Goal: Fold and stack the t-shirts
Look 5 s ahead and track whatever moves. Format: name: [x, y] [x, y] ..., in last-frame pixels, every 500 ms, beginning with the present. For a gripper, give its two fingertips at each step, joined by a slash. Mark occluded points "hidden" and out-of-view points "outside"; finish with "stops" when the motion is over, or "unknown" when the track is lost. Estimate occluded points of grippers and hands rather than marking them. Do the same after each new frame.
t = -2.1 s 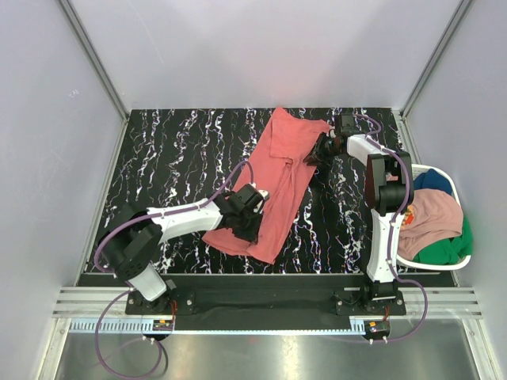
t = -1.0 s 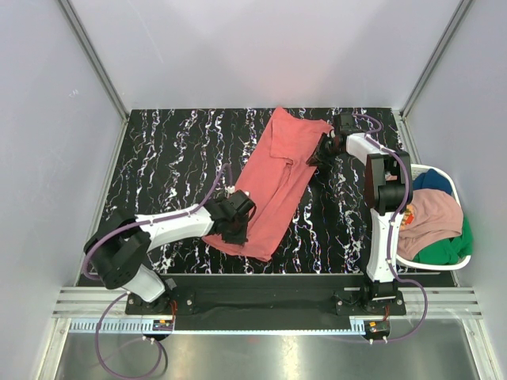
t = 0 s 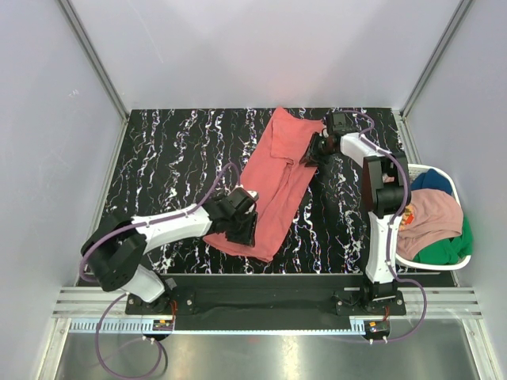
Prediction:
robot's left gripper: [247, 243]/[254, 245] [241, 231]/[251, 231] [236, 228]/[245, 228] [244, 231]/[252, 230] [271, 227]/[278, 227] [272, 235]/[279, 235] [273, 235]/[279, 235] [273, 235]/[279, 234] [274, 235]/[280, 234] [275, 235]/[280, 234] [267, 230]/[275, 230]
robot's right gripper: [301, 163]/[305, 165] [299, 161]/[312, 165] [267, 241]/[278, 233] [258, 260]/[269, 251] [260, 262]/[271, 252] [259, 267]/[269, 258] [267, 263]/[274, 258] [267, 269]/[275, 262] [272, 262]/[272, 262] [283, 272]/[283, 272] [280, 262]/[282, 262]

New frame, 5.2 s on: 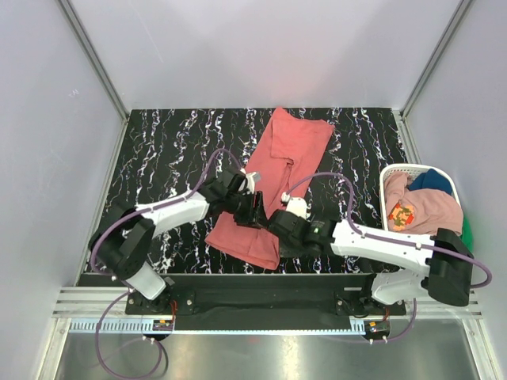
coral red t-shirt: [274, 189] [274, 189] [274, 189] [274, 189] [274, 188] [276, 185] [278, 184] [280, 183] [285, 183] stops
robot's left gripper: [261, 228]/[270, 227] [254, 243]/[261, 245] [250, 251]/[257, 252] [241, 244]/[250, 245] [267, 252]/[274, 255] [265, 263]/[272, 266] [277, 246]/[282, 249] [272, 244]/[273, 244] [272, 248]/[273, 249] [264, 217]/[272, 219] [215, 219]/[227, 217]
robot's right gripper: [281, 251]/[282, 251] [302, 198]/[303, 198] [316, 164]/[318, 165] [319, 162]/[319, 162] [315, 151]/[315, 151] [314, 142]/[314, 142] [315, 140]/[315, 140] [316, 141]/[316, 141] [324, 137]/[324, 137] [325, 141]/[337, 150] [304, 222]/[321, 234]

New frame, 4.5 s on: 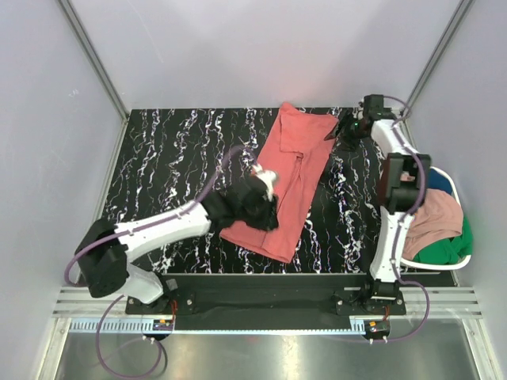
coral red t-shirt: [285, 183] [285, 183] [285, 183] [285, 183] [286, 190] [287, 200] [287, 196] [288, 185] [288, 177] [288, 174] [288, 170]
robot's left gripper: [269, 222]/[277, 225] [215, 218]/[226, 217] [219, 232]/[229, 230] [223, 231]/[228, 229] [228, 237]/[228, 237] [239, 253]/[239, 253] [241, 248]/[241, 248] [247, 216]/[247, 216] [254, 186]/[254, 186] [255, 172]/[255, 172] [257, 169]/[257, 169]
robot's right gripper: [325, 140]/[336, 149] [304, 218]/[321, 230] [289, 247]/[304, 255] [287, 254]/[298, 260] [298, 258]/[298, 258] [317, 272]/[317, 272] [319, 261]/[319, 261] [315, 230]/[315, 230] [323, 198]/[323, 198] [320, 182]/[320, 182] [323, 179]/[323, 179]

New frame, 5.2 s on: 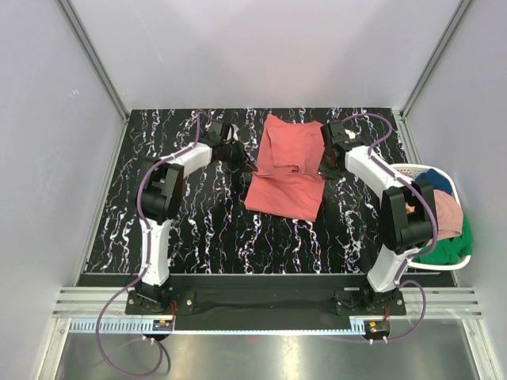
coral red t-shirt: [288, 169] [288, 169] [288, 169] [287, 169] [284, 172] [263, 202] stops
robot's left gripper: [256, 169]/[256, 169] [256, 164]/[260, 161] [242, 164]/[250, 161] [238, 198]/[247, 195] [243, 207]/[243, 207] [225, 252]/[228, 250] [220, 219]/[230, 214] [220, 214]/[229, 210] [228, 211]/[229, 210] stops
robot's right gripper: [325, 177]/[325, 177] [321, 177]/[322, 177] [317, 172]/[328, 175] [307, 177]/[321, 182] [307, 194]/[319, 199] [304, 214]/[314, 219] [295, 213]/[306, 219] [294, 209]/[303, 214] [297, 209]/[299, 209] [298, 204]/[298, 204] [297, 201]/[297, 201]

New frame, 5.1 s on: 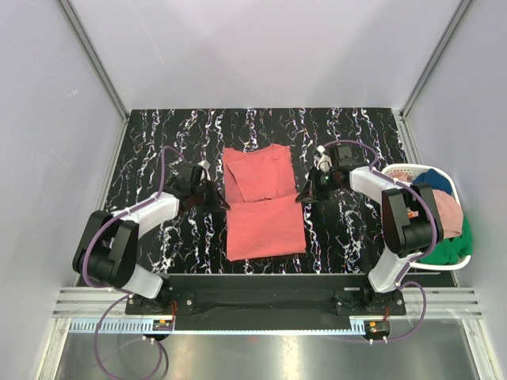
robot's left gripper: [229, 207]/[229, 207] [225, 202]/[225, 202] [223, 204]/[226, 202] [240, 205]/[247, 204] [231, 240]/[239, 239] [233, 255]/[241, 254] [221, 259]/[232, 256] [220, 255]/[230, 251] [226, 254]/[229, 253] [224, 256]/[224, 256] [223, 252]/[223, 252]
robot's right gripper: [297, 201]/[297, 201] [295, 191]/[295, 191] [294, 194]/[297, 195] [303, 196]/[306, 197] [296, 231]/[298, 232] [297, 241]/[304, 244] [296, 249]/[303, 253] [294, 252]/[299, 255] [296, 253]/[298, 255] [299, 255]/[299, 255] [302, 251]/[302, 251]

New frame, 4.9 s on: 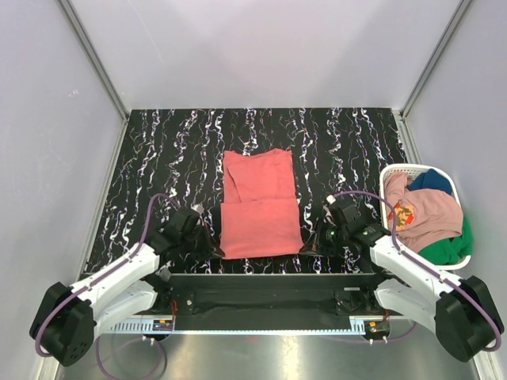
coral red t-shirt: [260, 206] [259, 194] [257, 184] [258, 178] [256, 172] [255, 171] [255, 171] [255, 173] stops
robot's left gripper: [223, 254]/[223, 254] [223, 228]/[223, 228] [216, 189]/[216, 189] [220, 154]/[220, 154] [221, 143]/[221, 143] [207, 139]/[212, 135] [211, 176]/[215, 172] [222, 179]/[222, 179] [221, 186]/[224, 182] [215, 151]/[219, 147] [230, 162]/[232, 159]
robot's right gripper: [301, 252]/[301, 252] [301, 230]/[301, 230] [290, 183]/[290, 183] [292, 155]/[292, 155] [286, 147]/[286, 147] [280, 142]/[289, 146] [284, 168]/[294, 172] [289, 189]/[291, 190] [287, 188]/[292, 191] [287, 161]/[293, 163] [288, 160]/[292, 162]

